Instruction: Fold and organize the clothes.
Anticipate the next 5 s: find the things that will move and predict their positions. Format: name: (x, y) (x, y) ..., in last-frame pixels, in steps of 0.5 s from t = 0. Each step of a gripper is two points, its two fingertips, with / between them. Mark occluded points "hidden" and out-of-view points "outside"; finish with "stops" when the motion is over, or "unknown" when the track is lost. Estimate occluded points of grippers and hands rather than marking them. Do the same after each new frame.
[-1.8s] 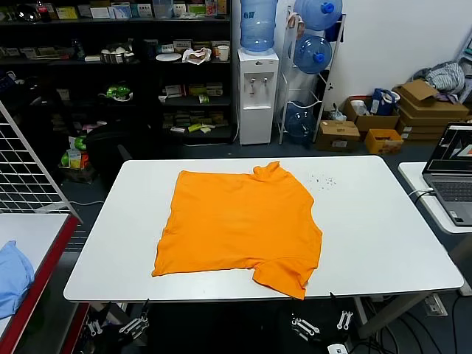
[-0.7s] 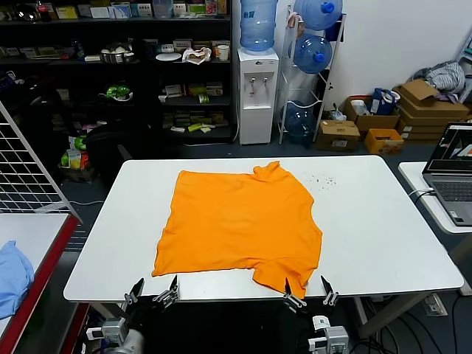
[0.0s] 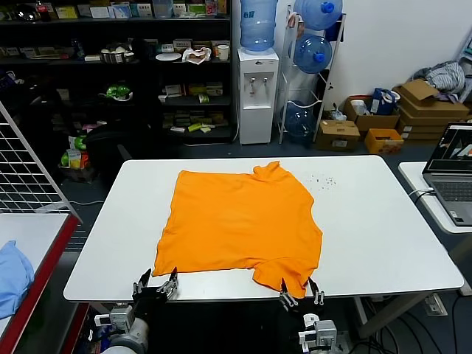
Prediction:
robot's left gripper: (153, 270)/(176, 269) (162, 268)/(168, 268) (159, 272)/(161, 271) (162, 273)/(163, 273) (166, 247)/(168, 247) (169, 228)/(171, 227) (159, 226)/(176, 226) (156, 244)/(183, 243) (154, 247)/(181, 245) (154, 249)/(181, 248) (162, 248)/(175, 247)
robot's right gripper: (306, 274)/(284, 275) (297, 274)/(293, 274) (310, 281)/(307, 281) (321, 269)/(318, 269) (314, 233)/(311, 233) (301, 214)/(297, 214) (310, 211)/(289, 211) (334, 233)/(305, 234) (334, 242)/(306, 241) (325, 245)/(304, 245) (318, 244)/(314, 244)

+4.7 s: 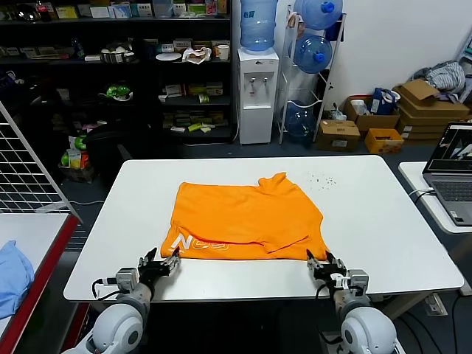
orange T-shirt: (246, 223) (247, 225) (248, 227) (249, 239) (249, 248) stops
robot's left gripper: (157, 249)/(179, 248) (163, 247)/(170, 246) (163, 251)/(165, 251) (154, 272)/(156, 272) (149, 278)/(155, 278) (141, 239)/(164, 237) (160, 207)/(184, 204) (168, 200)/(190, 198) (166, 202)/(189, 202) (172, 207)/(183, 207) (179, 206)/(180, 206)
robot's right gripper: (322, 245)/(307, 245) (320, 243)/(318, 243) (327, 252)/(325, 251) (342, 267)/(339, 266) (348, 262)/(335, 262) (341, 215)/(313, 214) (317, 185)/(292, 181) (304, 188)/(280, 185) (295, 193)/(272, 189) (284, 192)/(274, 191) (281, 188)/(279, 188)

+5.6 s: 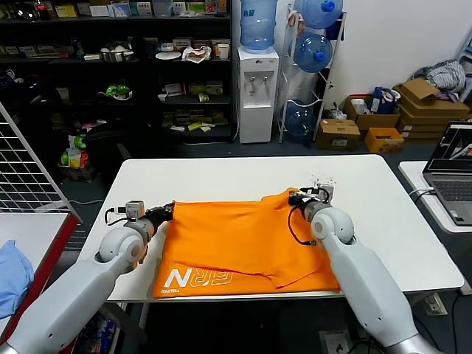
orange T-shirt: (250, 249) (252, 254) (253, 262) (254, 265) (254, 265) (254, 265) (254, 265) (254, 265) (234, 264) (174, 261) (167, 260)
robot's left gripper: (173, 201)/(174, 201) (175, 213)/(177, 213) (181, 232)/(182, 232) (175, 243)/(185, 245) (164, 249)/(191, 253) (162, 255)/(189, 256) (169, 259)/(184, 260) (177, 261)/(179, 261) (157, 253)/(159, 253) (96, 246)/(98, 246) (74, 240)/(76, 239)
robot's right gripper: (292, 188)/(290, 187) (306, 200)/(304, 200) (313, 223)/(311, 223) (326, 234)/(310, 234) (337, 241)/(306, 241) (338, 243)/(308, 242) (339, 243)/(308, 242) (338, 242)/(308, 240) (332, 234)/(302, 233) (321, 225)/(293, 225) (320, 223)/(292, 224)

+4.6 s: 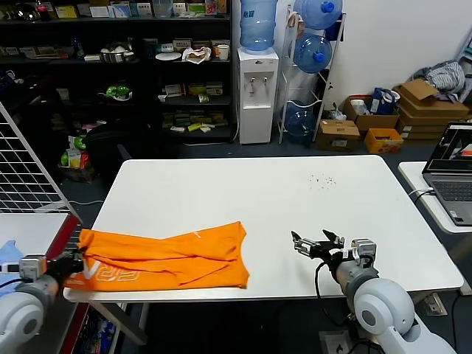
orange T-shirt: (162, 260) (169, 260) (176, 259) (183, 259) (187, 258) stops
robot's left gripper: (83, 244)/(85, 244) (87, 242)/(90, 242) (155, 244)/(157, 243) (187, 238)/(189, 237) (204, 233)/(205, 232) (195, 234)/(210, 230) (137, 241)/(163, 237) (128, 252)/(154, 250) (131, 255)/(156, 253) (139, 256)/(156, 255) (149, 255)/(151, 255)
robot's right gripper: (320, 224)/(292, 225) (322, 224)/(293, 225) (329, 233)/(300, 232) (327, 234)/(298, 234) (330, 235)/(301, 234) stops

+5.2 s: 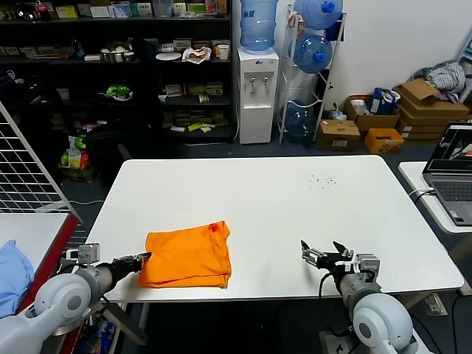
orange T-shirt: (187, 257) (174, 255) (149, 248) (123, 241) (98, 235) (138, 237) (178, 239) (230, 236) (250, 234) (262, 237) (262, 237)
robot's left gripper: (150, 252)/(151, 252) (138, 243)/(139, 243) (100, 224)/(102, 224) (70, 212)/(72, 212) (63, 208)/(65, 208) (103, 212)/(105, 212) (199, 225)/(200, 225) (264, 220)/(266, 219) (288, 217)/(290, 217) (275, 201)/(285, 199) (177, 202)/(203, 202)
robot's right gripper: (331, 235)/(302, 234) (330, 230)/(301, 230) (336, 219)/(306, 220) (339, 216)/(309, 218) (341, 217)/(310, 218) (344, 221)/(314, 221) (363, 231)/(330, 229) (372, 232)/(339, 228) (378, 230)/(344, 227) (379, 221)/(345, 219) (394, 223)/(358, 223)

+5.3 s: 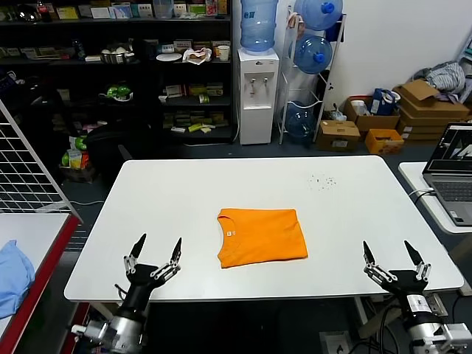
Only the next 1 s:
robot's left gripper: (150, 231)/(180, 235) (133, 259)/(166, 263) (124, 269)/(158, 273)
robot's right gripper: (403, 234)/(365, 234) (400, 250)/(360, 251) (400, 261)/(359, 262)

